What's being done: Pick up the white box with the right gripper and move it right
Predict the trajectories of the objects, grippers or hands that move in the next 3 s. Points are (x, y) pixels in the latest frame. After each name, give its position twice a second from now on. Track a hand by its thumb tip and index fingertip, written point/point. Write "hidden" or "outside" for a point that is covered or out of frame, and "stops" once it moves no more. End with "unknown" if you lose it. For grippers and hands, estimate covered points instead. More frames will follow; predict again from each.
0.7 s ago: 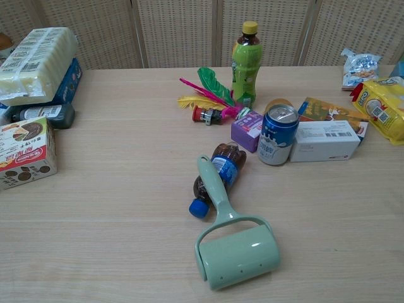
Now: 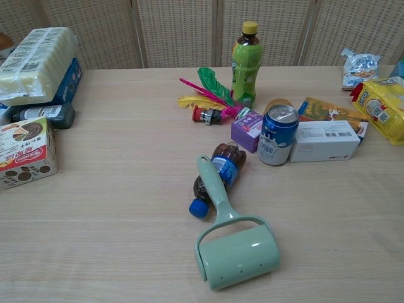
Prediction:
white box: (324, 141) (324, 141) (324, 141) (327, 146) (338, 133) (353, 92) (360, 21)
five-fingered robot hand: outside (358, 150)/(331, 92) (329, 160)/(307, 105) (324, 162)/(307, 115) (334, 143)/(322, 101) (348, 100)/(340, 62) (360, 23)/(352, 0)

